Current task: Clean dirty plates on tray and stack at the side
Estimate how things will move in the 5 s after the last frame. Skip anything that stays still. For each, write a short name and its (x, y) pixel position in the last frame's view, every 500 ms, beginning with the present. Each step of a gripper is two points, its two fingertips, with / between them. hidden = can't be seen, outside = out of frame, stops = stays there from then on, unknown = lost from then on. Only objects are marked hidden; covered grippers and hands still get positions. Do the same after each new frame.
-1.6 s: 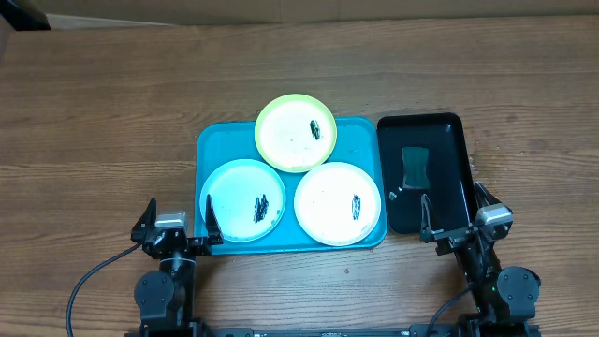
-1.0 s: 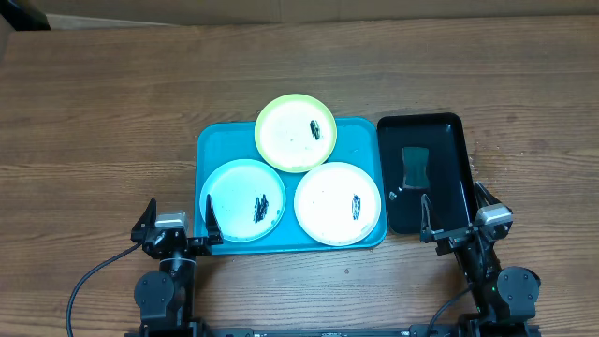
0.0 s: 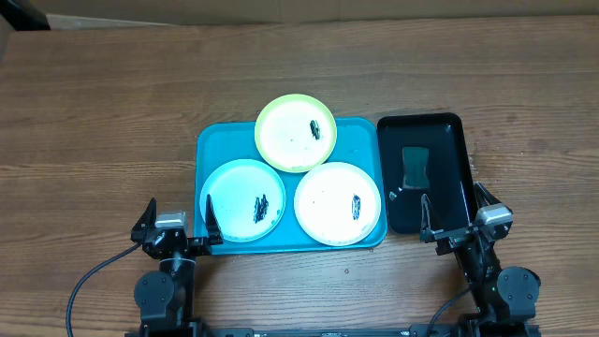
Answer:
robot's left gripper: (156, 200)/(207, 198) (156, 200)/(207, 198) (162, 204)/(213, 202) (169, 184)/(223, 183) (229, 165)/(229, 165) (276, 209)/(291, 208) (273, 207)/(294, 204) (277, 212)/(292, 209) (279, 212)/(295, 209) stops
robot's right gripper: (427, 196)/(478, 186) (427, 196)/(478, 186) (427, 196)/(478, 186) (427, 196)/(478, 186) (427, 196)/(478, 186) (422, 198)/(472, 185) (434, 162)/(487, 153) (425, 146)/(456, 148) (421, 156)/(451, 159) (409, 169)/(437, 171) (408, 184)/(434, 186)

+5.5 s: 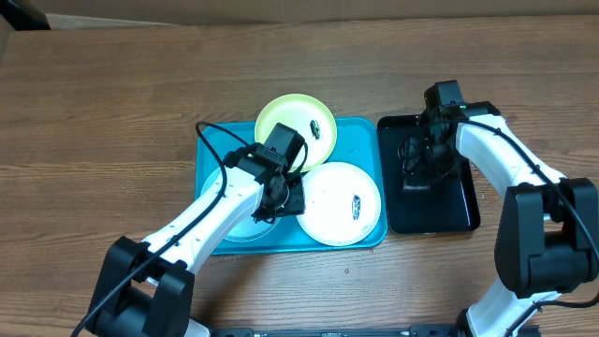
robot's left gripper: (279, 210)/(298, 206) (279, 210)/(298, 206) (279, 210)/(298, 206) (279, 209)/(299, 206) (281, 208)/(298, 205) (284, 200)/(297, 198) (287, 196)/(299, 194) (291, 201)/(303, 199) (293, 206)/(300, 205) (293, 205)/(301, 204) (298, 208)/(298, 208)
robot's right gripper: (409, 177)/(435, 179) (404, 176)/(426, 176) (407, 176)/(428, 175) (415, 180)/(420, 179) (420, 177)/(420, 177) (424, 178)/(424, 178) (424, 180)/(425, 180) (424, 180)/(425, 180) (423, 178)/(424, 178) (427, 168)/(428, 168) (428, 177)/(428, 177)

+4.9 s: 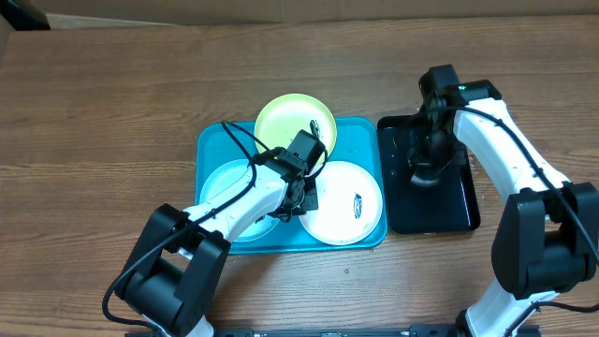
green sponge: (424, 166) (424, 173) (424, 175) (425, 169) (425, 165) (398, 168) (363, 172) (360, 190) (358, 197) (367, 185) (378, 170)
robot's right gripper: (428, 173)/(428, 173) (427, 182)/(427, 182) (427, 183)/(427, 183) (428, 177)/(428, 177) (429, 166)/(429, 166) (423, 165)/(423, 165) (362, 170)/(362, 170) (361, 196)/(362, 196) (362, 200)/(362, 200) (345, 203)/(345, 203) (330, 195)/(330, 195)

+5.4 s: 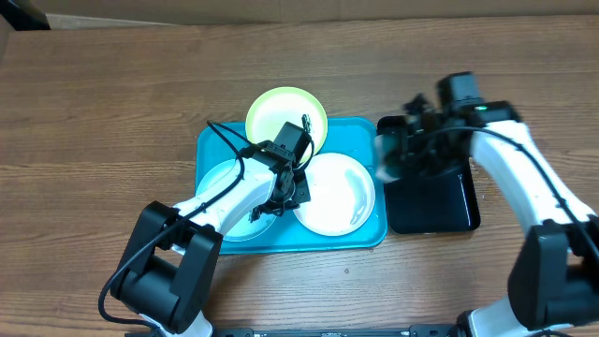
white plate: (333, 195) (338, 196) (339, 197) (340, 197) (338, 198) (332, 174) (371, 150) (400, 138) (411, 145) (422, 153) (430, 166)
green sponge: (387, 158) (431, 164) (441, 173) (440, 174) (440, 174) (440, 174) (440, 174) (440, 174) hidden hidden hidden
robot's left gripper: (291, 203)/(291, 203) (296, 204)/(296, 204) (297, 203)/(297, 203) (292, 204)/(302, 202) (296, 206)/(296, 206) (291, 176)/(292, 176) (323, 139)/(323, 139) (357, 134)/(357, 134) (374, 136)/(374, 137) (400, 147)/(400, 147) (406, 158)/(406, 158)
robot's right gripper: (395, 165)/(396, 165) (444, 174)/(444, 174) (445, 182)/(447, 182) (438, 154)/(468, 150) (466, 136)/(514, 144) stops

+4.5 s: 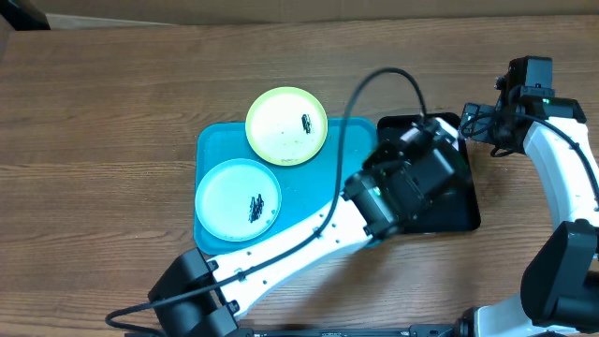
white plate: (422, 153) (430, 166) (428, 156) (431, 147) (431, 139) (423, 133) (403, 130) (383, 127) (279, 124) (149, 125) (139, 143)
robot's left gripper: (400, 147)/(400, 147) (406, 158)/(406, 158) (405, 151)/(405, 151) (408, 141)/(408, 141) (418, 119)/(418, 119) (432, 112)/(432, 112) (422, 118)/(422, 118) (372, 125)/(372, 125) (213, 100)/(213, 100) (99, 146)/(99, 146) (97, 163)/(97, 162)
robot's right gripper: (466, 136)/(514, 145) (466, 136)/(514, 145) (469, 121)/(516, 131) (549, 122)/(588, 153) (586, 134)/outside stops

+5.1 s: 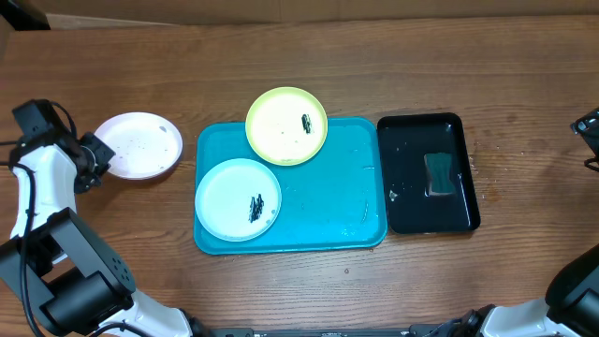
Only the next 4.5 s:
yellow-green plate: (286, 126) (286, 126) (286, 126) (286, 126) (288, 127) (294, 132) (301, 138) (314, 150) (327, 162) (325, 163)
robot's left gripper: (100, 165)/(100, 165) (110, 177)/(127, 157) (204, 111)/(207, 110) (242, 128)/(258, 126) (240, 127)/(252, 126) (242, 136)/(249, 135) (258, 140)/(258, 140) (272, 158)/(272, 158) (288, 166)/(288, 166) (282, 165)/(283, 165)

